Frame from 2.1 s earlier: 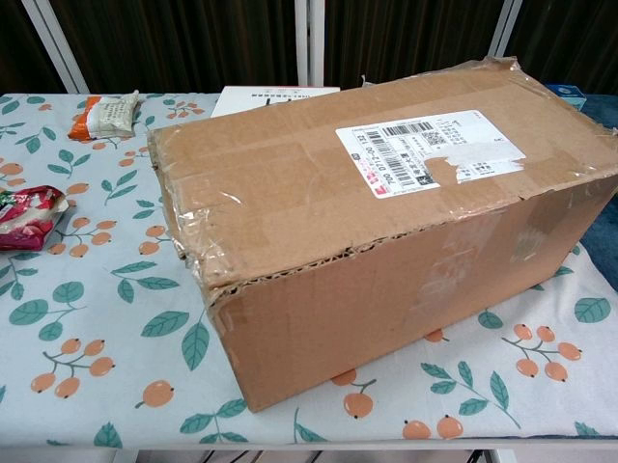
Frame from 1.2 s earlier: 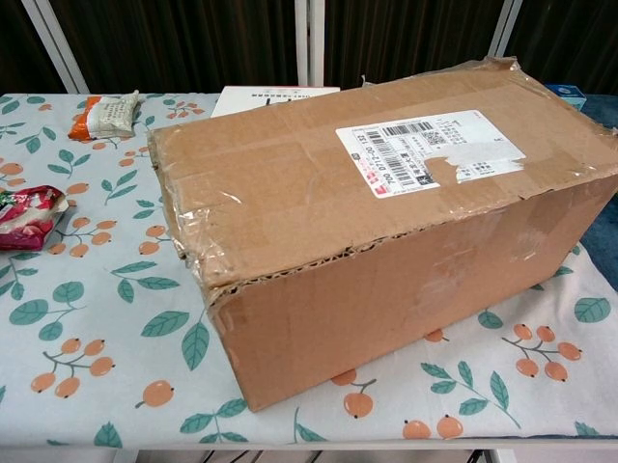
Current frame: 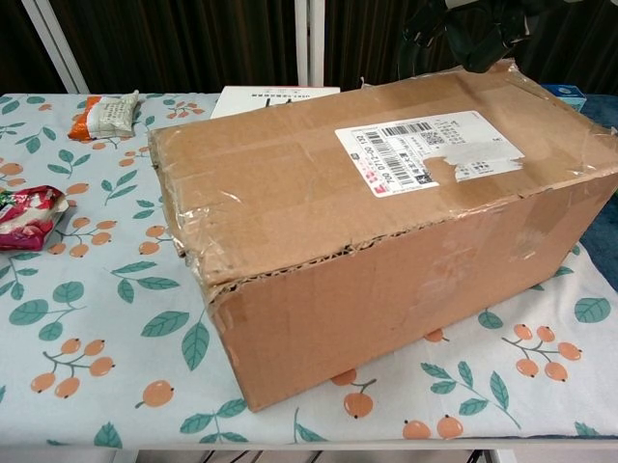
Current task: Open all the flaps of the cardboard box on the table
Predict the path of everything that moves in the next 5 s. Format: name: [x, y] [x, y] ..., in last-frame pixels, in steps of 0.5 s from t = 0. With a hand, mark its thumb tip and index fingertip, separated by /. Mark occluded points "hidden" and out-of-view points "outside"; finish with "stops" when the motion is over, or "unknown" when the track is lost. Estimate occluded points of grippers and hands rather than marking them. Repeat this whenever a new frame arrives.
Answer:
brown cardboard box: [379, 222] [380, 216] [372, 190] [372, 201] [389, 250] [384, 239] [384, 239] [384, 239] [384, 239] [383, 235] [374, 214]
right robot hand: [458, 37]/[406, 77] [465, 15]/[427, 62] outside outside outside outside outside [564, 162]/[446, 20] [539, 176]/[432, 40] [498, 159]/[405, 44] [451, 51]/[389, 7]

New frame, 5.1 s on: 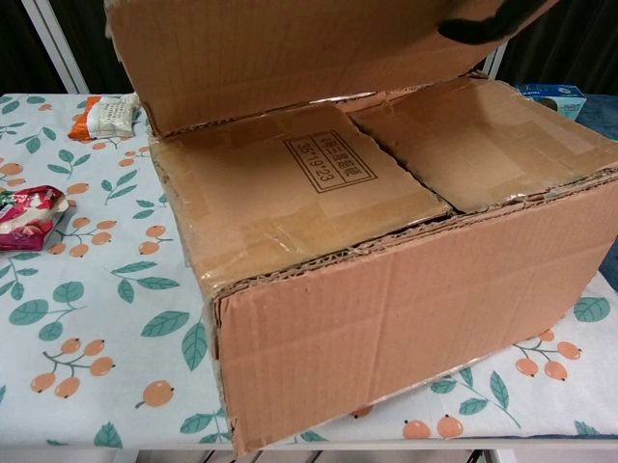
brown cardboard box: [372, 210] [370, 210] [382, 237] [382, 237] [382, 237] [382, 237] [382, 237] [382, 237] [379, 238] [364, 241] [361, 232]
left robot hand: outside outside outside outside outside [222, 92]/[266, 0] [307, 113]/[348, 35] [420, 146]/[449, 96] [424, 157]/[407, 150] [412, 129]/[388, 130] [368, 34]/[340, 48]

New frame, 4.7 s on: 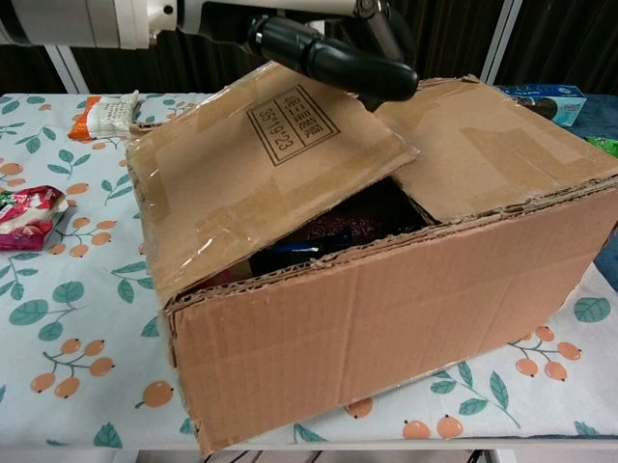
brown cardboard box: [363, 239] [359, 227] [358, 235] [340, 241] [348, 243] [357, 243] [357, 243] [357, 243] [365, 241] [375, 232] [378, 228]
left robot hand: [412, 86]/[385, 99] [338, 0]/[309, 14] outside outside outside outside outside outside outside outside outside
right robot hand: outside outside outside outside outside [322, 57]/[311, 147] [330, 93]/[334, 170] [360, 120]/[375, 185] [394, 89]/[405, 155] [463, 16]/[456, 63] outside

